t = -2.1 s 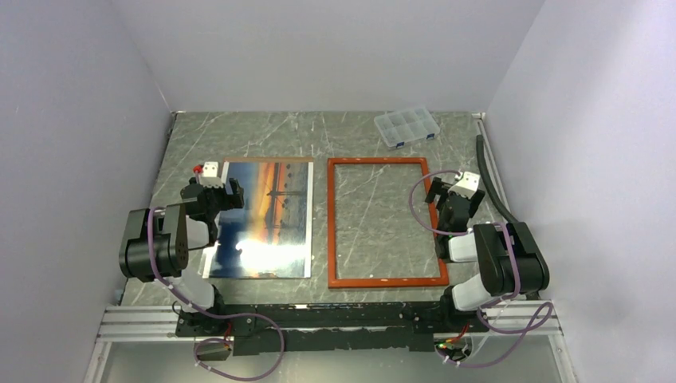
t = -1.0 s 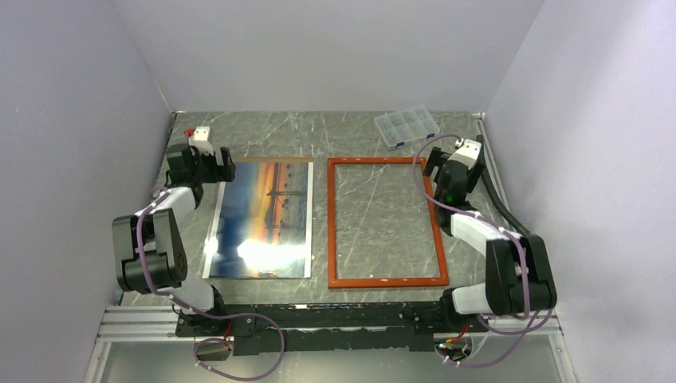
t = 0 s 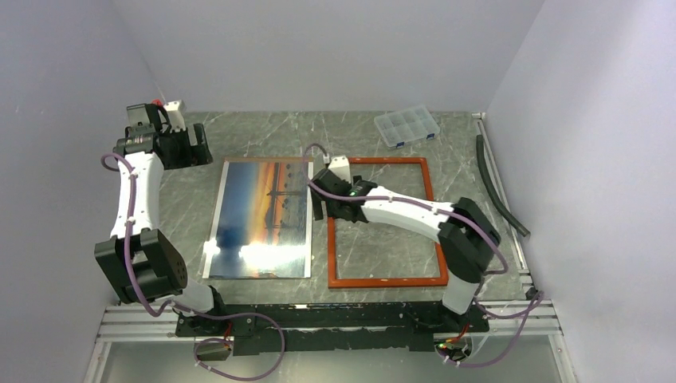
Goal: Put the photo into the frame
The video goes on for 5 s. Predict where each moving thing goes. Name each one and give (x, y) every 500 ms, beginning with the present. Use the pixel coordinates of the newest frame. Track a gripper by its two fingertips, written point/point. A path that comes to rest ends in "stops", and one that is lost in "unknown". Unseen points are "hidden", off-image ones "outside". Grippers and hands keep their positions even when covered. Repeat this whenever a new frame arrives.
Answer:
wooden picture frame: (384, 221) (384, 221) (382, 218) (370, 203) (347, 177) (340, 183) (334, 190) (349, 188) (364, 188) (384, 194) (382, 207)
robot's left gripper: (183, 164)/(212, 159) (186, 171)/(214, 166) (190, 173)/(218, 167) (200, 175)/(226, 171) (239, 179)/(263, 181) (259, 162)/(280, 167) (279, 162)/(298, 170) (317, 165)/(334, 177) (344, 164)/(360, 178) (337, 176)/(353, 188) (304, 186)/(320, 195)
robot's right gripper: (324, 209)/(353, 205) (322, 219)/(346, 213) (325, 217)/(335, 215) (321, 203)/(328, 203) (306, 158)/(313, 160) (296, 154)/(300, 158) (316, 152)/(318, 157) (343, 146)/(346, 156) (371, 144)/(378, 163) (386, 152)/(400, 168) (402, 208)/(415, 216)

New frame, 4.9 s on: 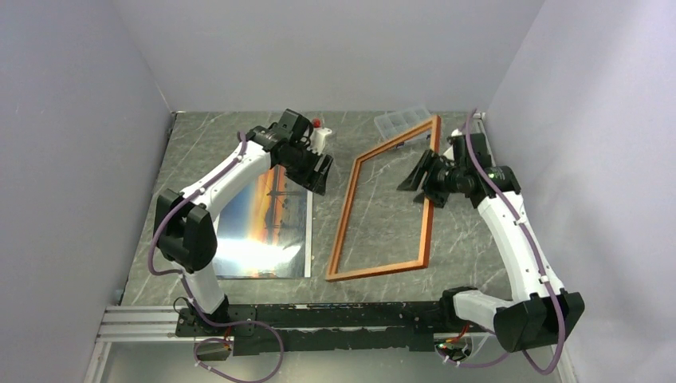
wooden picture frame: (386, 203) (377, 212) (371, 218) (369, 219) (366, 220) (365, 219) (365, 217) (370, 217) (371, 217) stops
robot's left gripper: (309, 184)/(325, 193) (290, 194)/(306, 204) (284, 201)/(298, 212) (284, 202)/(297, 214) (287, 202)/(300, 213) (294, 205)/(306, 217) (295, 206)/(307, 219) (301, 208)/(312, 221) (231, 163)/(256, 170) (173, 203)/(197, 204) (182, 215)/(201, 216)
robot's right gripper: (399, 188)/(414, 198) (409, 225)/(415, 228) (413, 238)/(419, 240) (412, 239)/(420, 243) (407, 227)/(428, 236) (414, 202)/(428, 208) (414, 180)/(426, 185) (413, 170)/(431, 178) (342, 171)/(370, 174) (284, 213)/(311, 212) (291, 215)/(317, 217)

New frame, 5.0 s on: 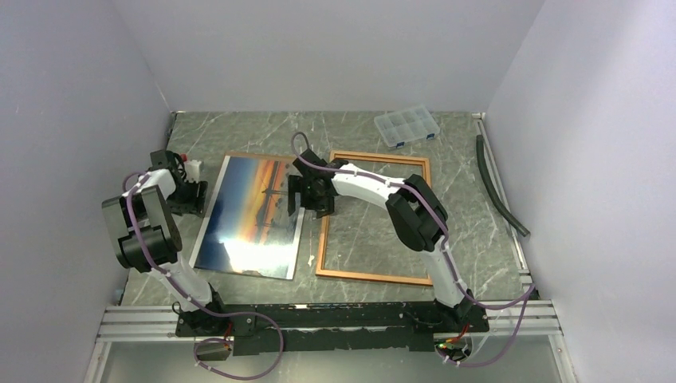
robot's left gripper: (183, 214)/(202, 216) (193, 212)/(208, 214) (196, 211)/(208, 212) (195, 209)/(207, 210) (197, 208)/(208, 210) (192, 206)/(203, 207) (197, 211)/(208, 212) (200, 210)/(210, 211) (204, 208)/(213, 209) stops
robot's right gripper: (291, 215)/(317, 217) (283, 208)/(308, 215) (282, 203)/(305, 212) (272, 190)/(291, 199) (267, 197)/(284, 205) (291, 202)/(298, 205) (299, 203)/(305, 204) (298, 192)/(318, 196) (295, 183)/(316, 186) (291, 183)/(311, 186) (291, 183)/(310, 186)

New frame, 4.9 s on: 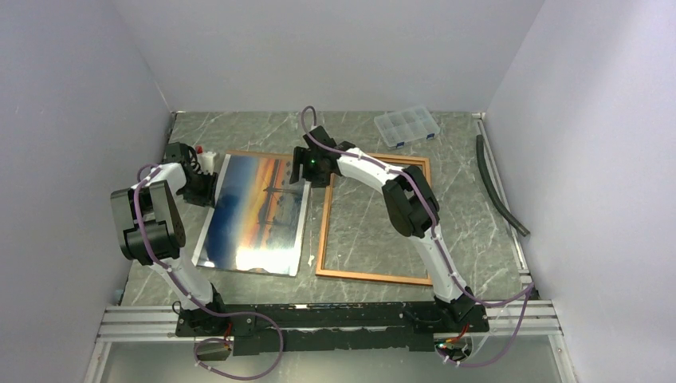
wooden picture frame: (376, 217) (376, 217) (376, 217) (376, 217) (376, 217) (376, 217) (376, 217) (376, 217) (368, 216) (359, 215) (358, 215)
clear plastic sheet: (253, 214) (253, 212) (251, 208) (254, 206) (312, 201) (348, 212) (366, 212) (366, 212) (361, 212) (357, 213) (355, 213)
robot's left gripper: (206, 205)/(215, 207) (207, 204)/(215, 205) (207, 204)/(215, 205) (197, 201)/(213, 202) (214, 181)/(238, 188) (276, 184)/(294, 199) (303, 186)/(321, 200) (314, 190)/(331, 200) (321, 194)/(328, 200) (315, 187)/(321, 192) (293, 171)/(310, 181)
robot's right gripper: (291, 183)/(310, 186) (287, 175)/(306, 180) (274, 182)/(289, 187) (290, 179)/(290, 179) (351, 172)/(351, 172) (400, 207)/(400, 207) (413, 198)/(413, 198) (414, 195)/(414, 195) (409, 198)/(409, 198) (397, 201)/(397, 201) (395, 192)/(395, 192)

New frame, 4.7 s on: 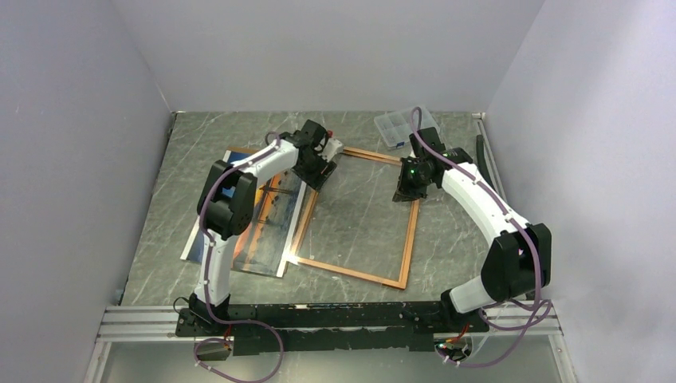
clear plastic sheet: (355, 213) (355, 213) (356, 213) (356, 214) (354, 222) (352, 231) (353, 238) (354, 239) (355, 225) (357, 214) (358, 213)
robot's left gripper: (306, 180)/(318, 190) (282, 180)/(297, 189) (285, 203)/(298, 211) (294, 211)/(304, 219) (295, 212)/(304, 219) (296, 213)/(304, 219) (296, 213)/(304, 219) (297, 213)/(304, 219) (298, 214)/(303, 219) (292, 205)/(301, 212) (290, 200)/(299, 207)
robot's right gripper: (395, 199)/(395, 199) (393, 183)/(393, 183) (398, 185)/(398, 185) (390, 193)/(396, 196) (380, 213)/(393, 225) (379, 225)/(390, 242) (381, 237)/(391, 256) (384, 236)/(394, 255) (388, 219)/(394, 228) (392, 206)/(392, 206) (395, 207)/(395, 207)

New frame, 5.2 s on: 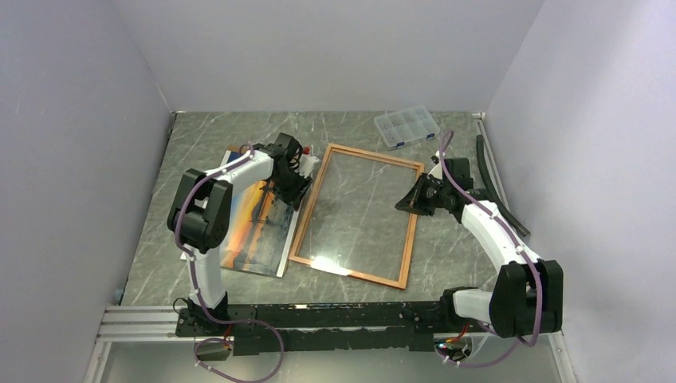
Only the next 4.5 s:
robot's right gripper: (398, 206)/(398, 206) (398, 205)/(398, 205) (400, 208)/(400, 208) (399, 202)/(399, 202) (395, 193)/(395, 193) (392, 198)/(392, 198) (389, 194)/(389, 194) stops

